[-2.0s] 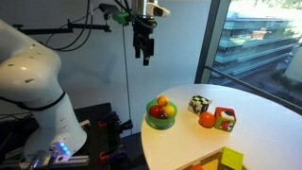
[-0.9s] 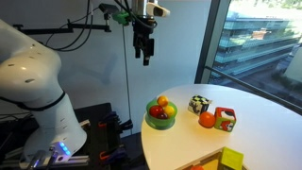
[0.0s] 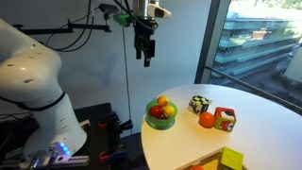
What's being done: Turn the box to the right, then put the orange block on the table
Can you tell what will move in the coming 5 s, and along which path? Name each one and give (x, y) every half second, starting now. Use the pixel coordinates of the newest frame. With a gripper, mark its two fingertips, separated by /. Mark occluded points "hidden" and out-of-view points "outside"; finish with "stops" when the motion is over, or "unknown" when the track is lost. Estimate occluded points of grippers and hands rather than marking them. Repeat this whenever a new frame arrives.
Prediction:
gripper: (146, 67)/(138, 60) (152, 71)/(145, 64) (159, 80)/(152, 71) (161, 92)/(155, 81) (166, 100)/(160, 88) (166, 101)/(159, 88) (164, 106)/(158, 93) (163, 123)/(158, 106) (164, 141)/(160, 121) (164, 159)/(161, 135) (169, 168)/(165, 144)

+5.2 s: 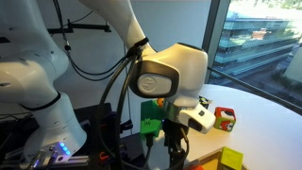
wooden box with toys: (215, 165) (215, 165) (215, 165) (215, 165) (215, 165) (214, 165) (211, 165) (207, 165) (204, 164) (200, 163) (199, 163)
orange block: (197, 168) (197, 168) (197, 168) (197, 168) (197, 168) (197, 168) (196, 168) (194, 166) (190, 162) (187, 157) (186, 153)
gripper: outside/(166, 147) outside/(170, 155) outside/(171, 157) outside/(171, 153) outside/(171, 150) outside/(171, 148) (175, 167)/(170, 144) (173, 162)/(167, 141) (170, 156)/(164, 136) (169, 149)/(163, 131) (169, 145)/(162, 128)

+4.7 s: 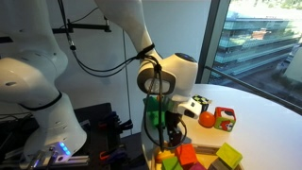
wooden box with toys: (199, 163) (198, 162) (198, 161) (198, 160) (197, 159) (196, 157) (196, 155) (196, 154) stops
orange block: (186, 155) (185, 153) (188, 151) (191, 148) (192, 145) (195, 142) (198, 140) (201, 137) stops
gripper: (169, 147)/(162, 130) (170, 144)/(163, 128) (175, 142)/(167, 126) (180, 139)/(172, 124) (182, 137)/(175, 122) (186, 134)/(179, 120) (192, 133)/(185, 119) (196, 130)/(189, 117) (196, 126)/(189, 113) (196, 122)/(189, 109) (199, 121)/(190, 109)

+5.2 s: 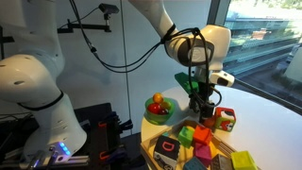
orange block: (202, 136) (202, 136) (202, 136) (202, 136) (202, 136) (202, 136) (202, 133) (202, 130) (201, 127) (199, 117) (193, 109)
gripper: (201, 122)/(192, 110) (205, 129)/(195, 114) (210, 135)/(197, 119) (209, 135)/(194, 120) (211, 135)/(195, 120) (210, 138)/(194, 123) (206, 137)/(198, 129) (206, 130)/(204, 129) (206, 122)/(205, 121) (204, 113)/(203, 112) (198, 104)/(197, 103)

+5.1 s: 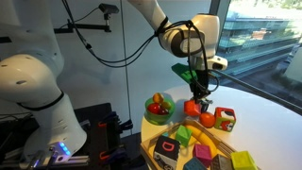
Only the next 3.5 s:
orange block: (193, 108) (187, 104) (184, 106) (182, 109) stops
gripper: (197, 104)/(196, 103) (191, 99)/(190, 99) (191, 103)/(186, 97) (188, 109)/(179, 98) (183, 109)/(173, 97) (183, 101)/(172, 89) (183, 83)/(171, 74) (186, 71)/(173, 63)

